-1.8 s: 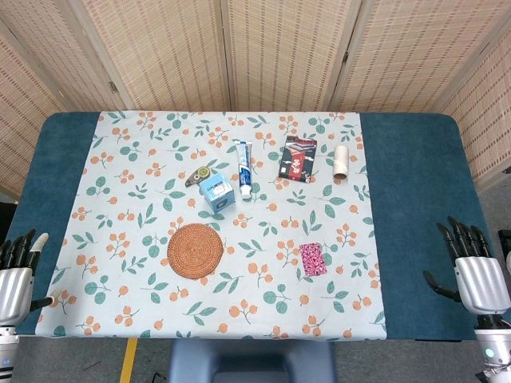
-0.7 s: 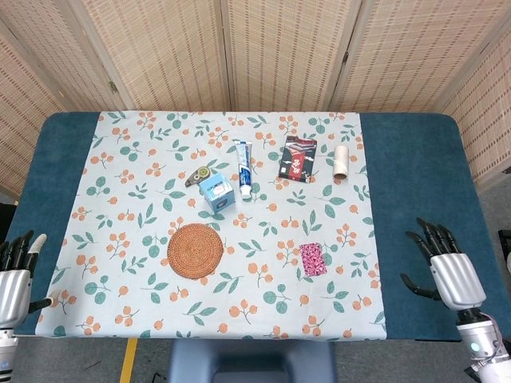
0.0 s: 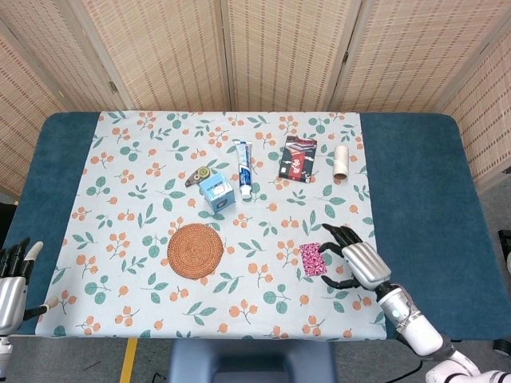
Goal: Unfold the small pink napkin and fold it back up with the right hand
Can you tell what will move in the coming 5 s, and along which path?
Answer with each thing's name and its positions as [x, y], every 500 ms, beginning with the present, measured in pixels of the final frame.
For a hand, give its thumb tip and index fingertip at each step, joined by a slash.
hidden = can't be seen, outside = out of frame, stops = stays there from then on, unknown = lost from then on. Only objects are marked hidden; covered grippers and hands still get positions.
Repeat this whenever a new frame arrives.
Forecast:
pink patterned card pile: [313, 259] [313, 259] [313, 259] [319, 258] [331, 257] [343, 255] [343, 255] [351, 255] hidden hidden [353, 255]
pink patterned card pile: [313, 259] [313, 259] [313, 259] [315, 259] [318, 258] [320, 258] [320, 258] [320, 258] [320, 258] [325, 265] [333, 276]
right robot hand: [322, 276]/[319, 251] [314, 279]/[316, 257] [309, 279]/[311, 260] [311, 278]/[313, 260] [327, 275]/[330, 256] [342, 271]/[347, 252] [332, 274]/[336, 256] [334, 270]/[339, 252] [324, 267]/[328, 249] [319, 274]/[322, 256] [324, 283]/[327, 265]

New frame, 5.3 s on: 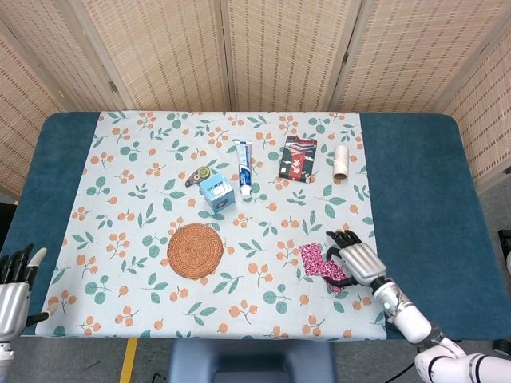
pink patterned card pile: [334, 276] [338, 277] [346, 281] [349, 283] [350, 284] [345, 288] stops
right robot hand: [324, 278]/[328, 259] [325, 280]/[329, 263] [334, 288]/[337, 269] [343, 292]/[347, 272] [353, 295]/[357, 275] [352, 306]/[355, 285] [346, 297]/[348, 275] [334, 284]/[328, 255] [324, 278]/[310, 240] [319, 277]/[306, 240] [317, 276]/[306, 239]

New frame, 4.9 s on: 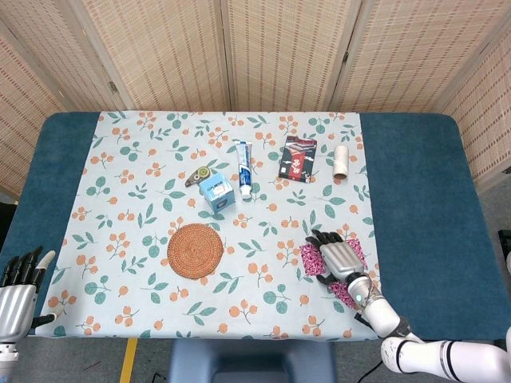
pink patterned card pile: [313, 259] [313, 259] [313, 259] [313, 259] [315, 257] [347, 251] [354, 255] stops
right robot hand: [317, 276]/[306, 239] [316, 275]/[305, 240] [315, 276]/[305, 242] [315, 275]/[305, 241] [316, 273]/[307, 239] [349, 268]/[340, 233] [357, 272]/[347, 238] [355, 272]/[345, 239] [357, 271]/[347, 235] [352, 274]/[340, 236] [355, 298]/[333, 263]

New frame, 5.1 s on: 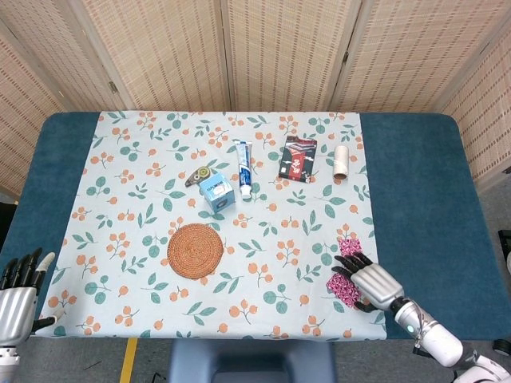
pink patterned card pile: [344, 289] [344, 289] [344, 289] [344, 289] [344, 287] [346, 274] [356, 255] stops
right robot hand: [355, 303]/[332, 269] [355, 305]/[331, 273] [354, 304]/[329, 273] [354, 303]/[330, 273] [354, 301]/[331, 271] [355, 289]/[337, 257] [360, 272]/[353, 237] [355, 272]/[349, 239] [357, 272]/[352, 241] [357, 271]/[351, 236] [361, 269]/[355, 232]

